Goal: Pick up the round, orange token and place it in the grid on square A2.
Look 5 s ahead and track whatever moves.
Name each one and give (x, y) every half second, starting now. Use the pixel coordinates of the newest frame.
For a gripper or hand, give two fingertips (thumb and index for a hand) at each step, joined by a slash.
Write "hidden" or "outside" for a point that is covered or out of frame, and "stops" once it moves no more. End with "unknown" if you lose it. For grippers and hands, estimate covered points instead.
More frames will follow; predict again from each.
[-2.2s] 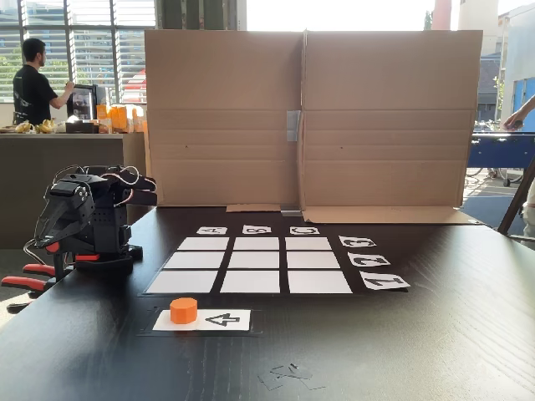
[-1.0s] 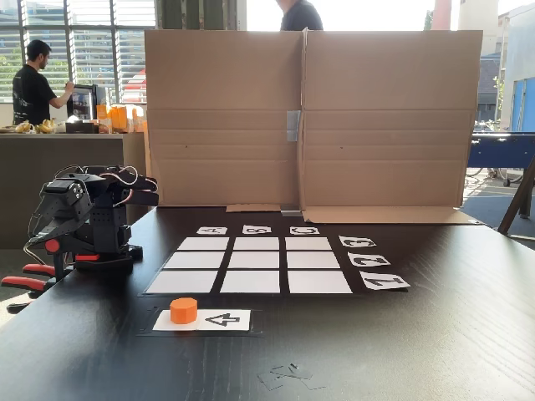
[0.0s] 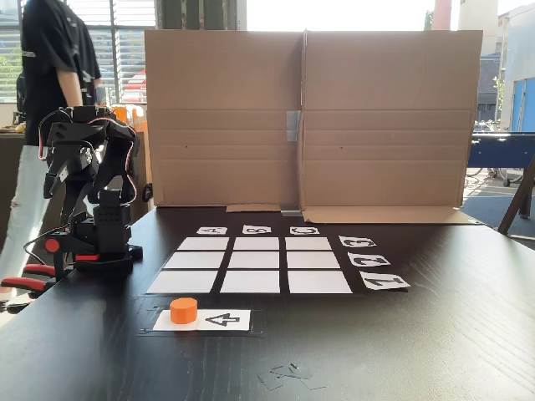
round orange token: (183, 311) (183, 311) (183, 311) (183, 311) (183, 311) (183, 310) (184, 309) (206, 303) (243, 293) (251, 290) (199, 304)
human hand: outside outside outside outside outside outside outside outside outside (364, 272)/(352, 260) (233, 304)/(219, 284)
gripper: (64, 224)/(52, 208) (75, 213)/(60, 201) (106, 242)/(97, 240) (139, 260)/(140, 270) (162, 279)/(169, 296) (170, 302)/(178, 327) (174, 309)/(180, 329) (175, 311)/(176, 311) (174, 311)/(174, 311) (171, 313)/(175, 327) (167, 299)/(171, 312)

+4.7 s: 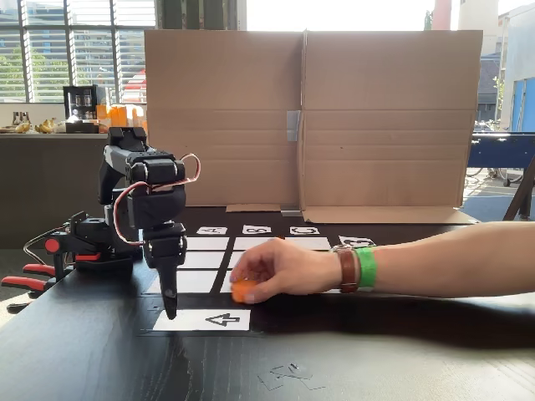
round orange token: (244, 291) (170, 312) (169, 311) (169, 310) (169, 310) (169, 310) (169, 310) (170, 309) (169, 307) (151, 284) (146, 231)
human hand: (247, 299)/(232, 280) (223, 307)/(211, 287) (352, 281)/(336, 266) (480, 255)/(462, 245) outside outside outside outside outside outside outside
gripper: (168, 305)/(171, 320) (169, 299)/(174, 311) (170, 299)/(176, 318) (169, 280)/(173, 305) (165, 283)/(165, 318) (164, 290)/(164, 326) (164, 303)/(163, 334) (164, 311)/(163, 323) (162, 312)/(162, 318) (146, 291)/(145, 294) (142, 241)/(144, 238)

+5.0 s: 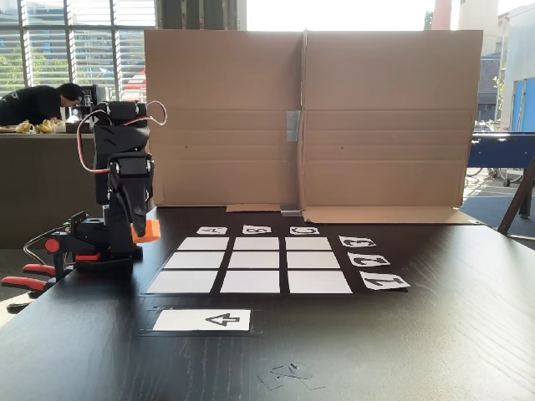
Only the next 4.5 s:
round orange token: (146, 231) (203, 205) (206, 208) (190, 228) (189, 247) (189, 255) stops
gripper: (142, 241)/(144, 238) (195, 218)/(205, 212) (199, 220)/(211, 215) (184, 238)/(194, 235) (189, 260)/(197, 256) (187, 266)/(195, 262) (190, 267)/(215, 254) (221, 240)/(251, 217) (204, 185)/(226, 146) (115, 152)/(122, 111)

